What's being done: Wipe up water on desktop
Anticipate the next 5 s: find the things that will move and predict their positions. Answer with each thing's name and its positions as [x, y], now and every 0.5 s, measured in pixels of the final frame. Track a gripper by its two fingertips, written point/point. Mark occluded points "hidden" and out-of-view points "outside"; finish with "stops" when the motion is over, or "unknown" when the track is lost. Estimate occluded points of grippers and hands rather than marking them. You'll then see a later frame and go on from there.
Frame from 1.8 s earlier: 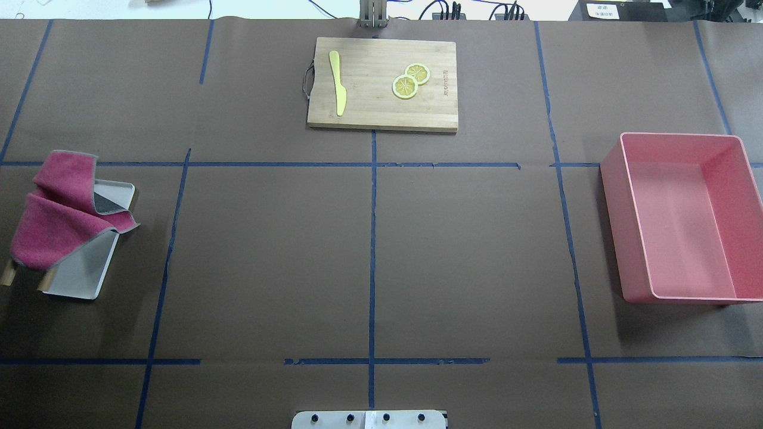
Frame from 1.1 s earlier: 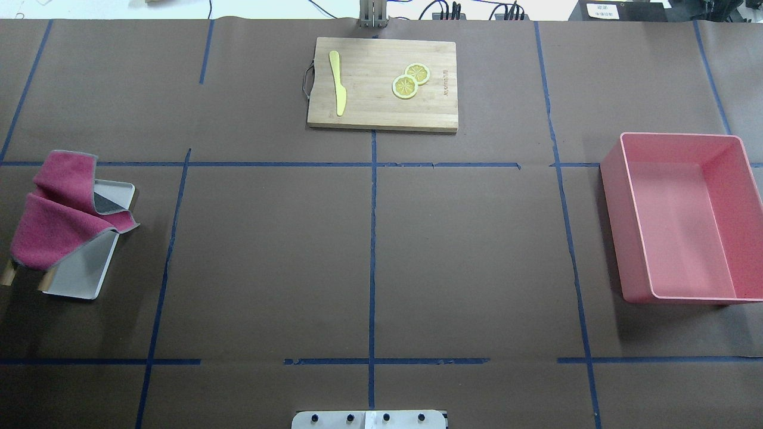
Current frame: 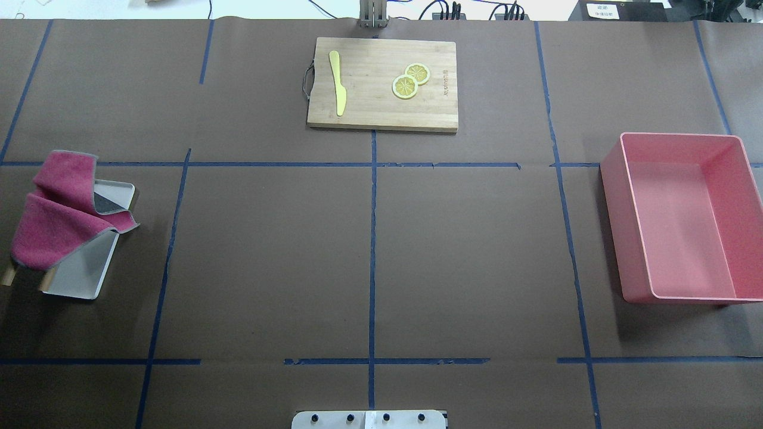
pink cloth: [68, 212] [68, 212] [68, 212] [68, 212] [68, 212] [68, 213] [66, 213] [76, 196] [115, 178] [193, 170] [269, 170]
robot's left gripper: outside outside outside/[36, 177] [10, 186]/[50, 189] [30, 192]/[45, 193] [37, 193]/[42, 194] [38, 192]/[39, 193] [39, 183]/[41, 183] [86, 152]/[88, 152] [167, 147]/[168, 146] [250, 144]/[251, 142]
robot's right gripper: outside outside outside outside outside outside outside outside outside [704, 159]/[728, 128] [598, 157]/[615, 116]

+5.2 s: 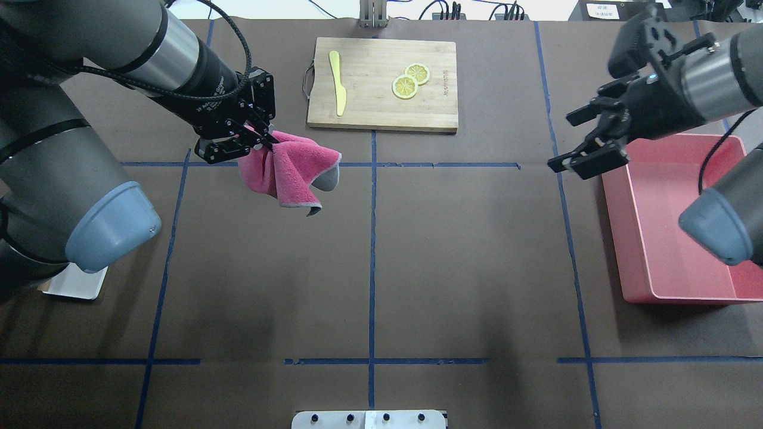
pink cloth: [291, 169] [328, 173] [364, 183] [392, 191] [391, 193] [389, 196] [389, 198] [409, 204] [443, 204] [470, 206] [491, 207]
robot's left gripper: [271, 146]/[272, 144] [325, 153]/[326, 151] [358, 164]/[359, 162] [376, 167]/[378, 165] [382, 171]/[383, 169] [381, 171]/[383, 170] [381, 172]/[382, 170] [353, 190]/[382, 154] [281, 195]/[326, 158] [191, 187]/[244, 179] [45, 167]/[93, 181]
robot's right gripper: [546, 165]/[562, 122] [451, 197]/[469, 149] [438, 212]/[455, 164] [413, 222]/[432, 172] [398, 226]/[418, 178] [404, 209]/[408, 201] [405, 206]/[407, 204] [413, 205]/[414, 202] [445, 199]/[447, 197] [487, 195]/[490, 194] [496, 196]/[498, 196]

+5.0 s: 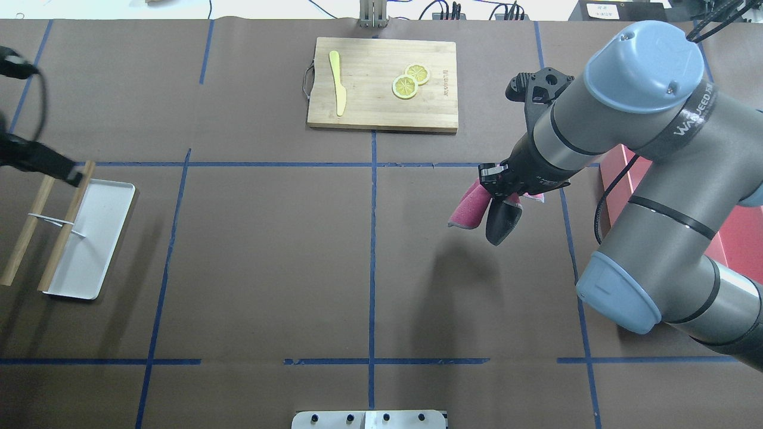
pink cloth: [492, 207] [481, 228] [456, 269] [466, 271] [516, 253] [512, 250] [434, 269] [382, 264] [443, 257] [507, 252] [551, 224]
robot's left gripper: [28, 165]/[77, 179] outside outside stops
robot's right gripper: [496, 196]/[499, 196] [482, 217]/[485, 217] [468, 278]/[471, 278] [502, 284]/[504, 284] [578, 250]/[580, 249] [562, 244]/[565, 243] [441, 265]/[443, 265] [382, 262]/[384, 262] [476, 266]/[478, 266] [542, 254]/[545, 253] [565, 227]/[567, 227]

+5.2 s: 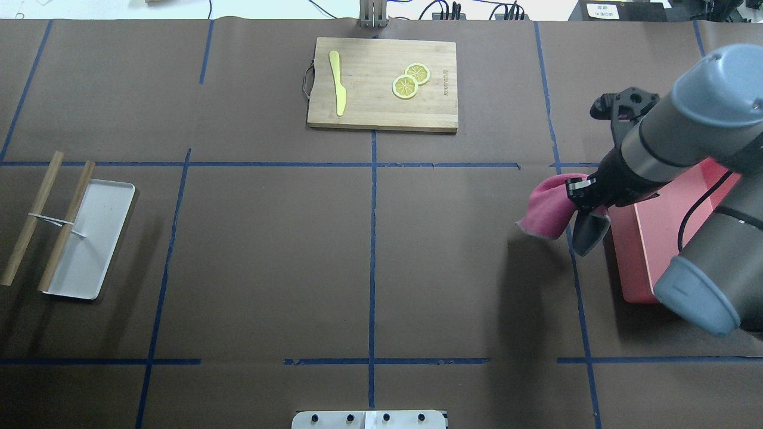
pink cloth: [564, 211] [651, 165] [707, 169] [725, 184] [697, 204] [670, 223] stops
robot's right gripper: [587, 204]/[590, 204] [688, 155]/[691, 154] outside outside [759, 175]/outside outside outside outside stops

